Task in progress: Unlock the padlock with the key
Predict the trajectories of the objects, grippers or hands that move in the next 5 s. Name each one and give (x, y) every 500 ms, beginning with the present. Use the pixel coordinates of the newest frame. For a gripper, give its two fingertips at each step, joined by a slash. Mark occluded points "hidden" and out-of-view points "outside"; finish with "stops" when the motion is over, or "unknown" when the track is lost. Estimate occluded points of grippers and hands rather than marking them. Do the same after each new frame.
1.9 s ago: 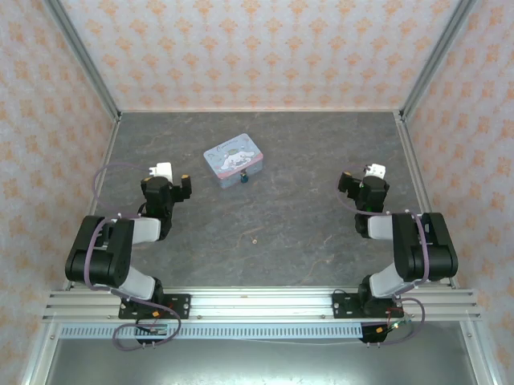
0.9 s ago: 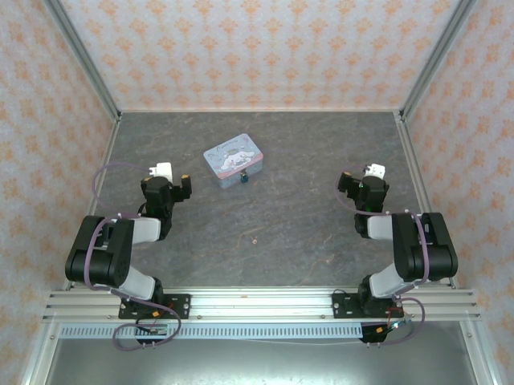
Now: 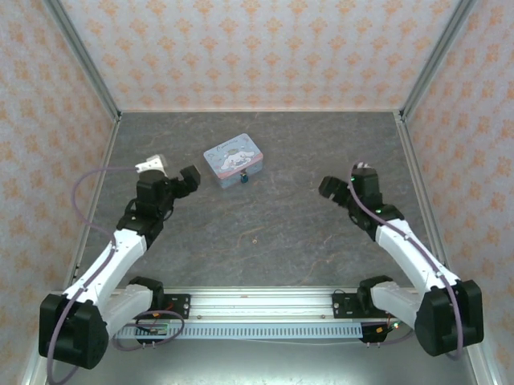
small metal key: (255, 240) (255, 240) hidden (255, 240) (255, 240) (256, 240) hidden (259, 184) stops
robot's left gripper: (166, 179)/(192, 169) (196, 206)/(217, 194) (196, 206)/(217, 194) (195, 206)/(217, 194) (195, 206)/(217, 194) (195, 205)/(216, 193) (199, 200)/(219, 188) (226, 170)/(237, 164) (258, 165)/(263, 167) (262, 171)/(267, 173) (264, 173)/(265, 173)
robot's right gripper: (327, 183)/(349, 193) (262, 232)/(281, 232) (254, 240)/(266, 238) (250, 240)/(259, 239) (253, 240)/(259, 239) (256, 240)/(257, 239) (258, 234)/(259, 234) (263, 191)/(263, 191) (261, 190)/(261, 190) (262, 187)/(262, 187) (262, 185)/(262, 184)

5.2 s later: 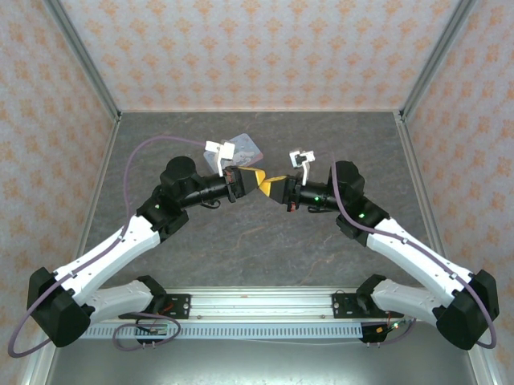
light blue cartoon tin box: (233, 160) (233, 160) (233, 160) (233, 160) (233, 160) (233, 160) (233, 160) (233, 160) (234, 161) (245, 169) (256, 177)
small metal key: (260, 184) (262, 188) (261, 188) (260, 184) (260, 183) (260, 183) (263, 183) (273, 189) (291, 197) (302, 200) (314, 202)
robot's left gripper: (264, 173)/(265, 174) (265, 175)/(265, 175) (265, 173)/(265, 173) (264, 170)/(264, 170) (264, 170)/(264, 170) (264, 170)/(264, 170) (263, 168)/(263, 168) (231, 156)/(252, 156) (244, 150)/(266, 151) (255, 151)/(275, 154) (262, 168)/(280, 174)
robot's right gripper: (262, 184)/(262, 184) (269, 181)/(272, 178) (264, 179)/(267, 176) (261, 189)/(264, 186) (259, 190)/(262, 188) (260, 187)/(261, 186) (263, 186)/(263, 186) (276, 193)/(276, 193) (295, 206)/(295, 206) (299, 209)/(299, 209) (309, 211)/(310, 211)

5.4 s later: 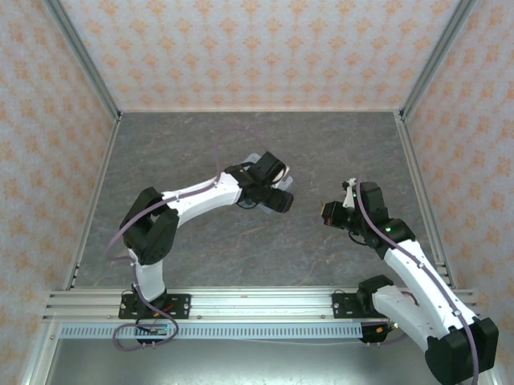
light blue cartoon tin box: (265, 183) (266, 185) (268, 187) (268, 187) (272, 184) (272, 184) (272, 184) (272, 184) (273, 184) (275, 183) (277, 183)
small metal key: (323, 204) (324, 205) (326, 206) (326, 206) (325, 206) (316, 204) (297, 191) (285, 183) stops
robot's left gripper: (268, 194)/(287, 203) (280, 208)/(299, 217) (274, 194)/(294, 203) (272, 204)/(291, 213) (286, 199)/(305, 208) (257, 188)/(278, 195) (244, 204)/(263, 207) (250, 207)/(267, 210) (255, 204)/(269, 207) (259, 202)/(269, 205) (262, 202)/(269, 204)
robot's right gripper: (324, 210)/(324, 210) (327, 212)/(328, 212) (327, 213)/(328, 213) (328, 213)/(328, 213) (327, 213)/(328, 213) (315, 209)/(315, 209) (290, 194)/(290, 194) (286, 190)/(286, 190) stops

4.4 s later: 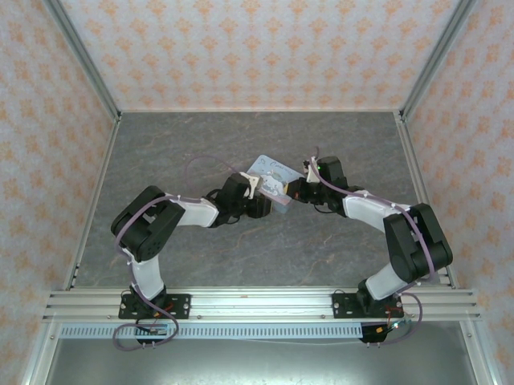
small metal key: (285, 183) (286, 183) (290, 191) (291, 210) (284, 213) (280, 214) (279, 211) (277, 210) stops
robot's left gripper: (259, 202)/(270, 205) (262, 201)/(269, 203) (263, 204)/(269, 206) (267, 202)/(272, 202) (270, 205)/(275, 203) stops
robot's right gripper: (286, 190)/(287, 190) (287, 190)/(287, 191) (295, 195)/(296, 195) (292, 217)/(292, 217) (285, 223)/(286, 222) (284, 217)/(285, 216) (283, 214)/(284, 214) (282, 214)/(282, 213) stops

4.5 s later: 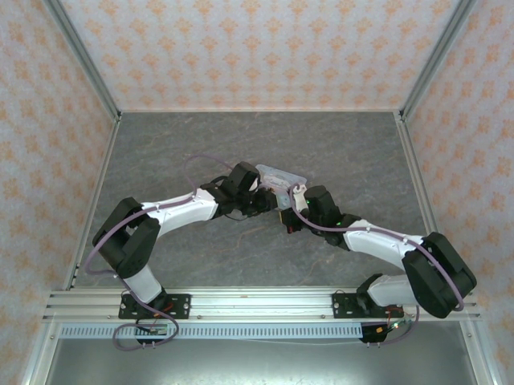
light blue cartoon tin box: (278, 188) (276, 186) (273, 184) (272, 185) (272, 184) (268, 185) stops
small teal padlock: hidden hidden hidden hidden (270, 209) (264, 208) (259, 208) stops
small metal key: (277, 210) (275, 207) (274, 205) (275, 207) (274, 212) (268, 212) (263, 211) stops
robot's left gripper: (272, 207)/(277, 205) (272, 206)/(277, 205) (271, 204)/(276, 201) (270, 204)/(275, 202) (271, 211)/(280, 206) (253, 208)/(264, 200) (252, 210)/(259, 202) (252, 211)/(259, 203) (252, 213)/(257, 206) (255, 209)/(257, 206) (256, 209)/(257, 207)
robot's right gripper: (281, 213)/(282, 213) (281, 212)/(281, 212) (278, 206)/(278, 206) (276, 207)/(276, 207) (278, 214)/(279, 214) (269, 216)/(269, 216) (263, 214)/(264, 214) (261, 214)/(262, 214) (261, 213)/(261, 213) (261, 213)/(261, 213) (265, 210)/(272, 211)

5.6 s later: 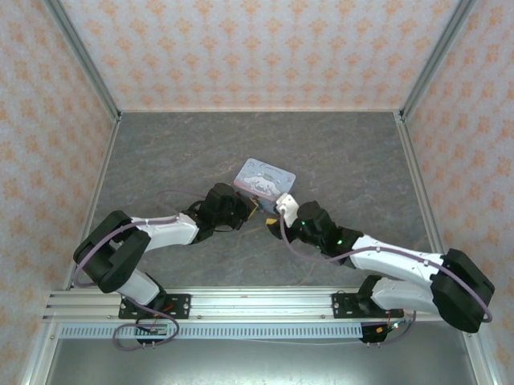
small metal key: (267, 217) (274, 205) (268, 205) (263, 205) hidden (262, 209) (264, 212) (267, 215) (273, 209) (270, 209) (267, 210)
robot's right gripper: (269, 220)/(278, 211) (269, 219)/(276, 208) (263, 219)/(269, 208) (262, 212)/(264, 208) (262, 210)/(262, 210) (262, 210)/(262, 209) (262, 210)/(262, 210) (268, 216)/(275, 208) (267, 224)/(274, 212) (267, 223)/(273, 212) (265, 219)/(269, 213)

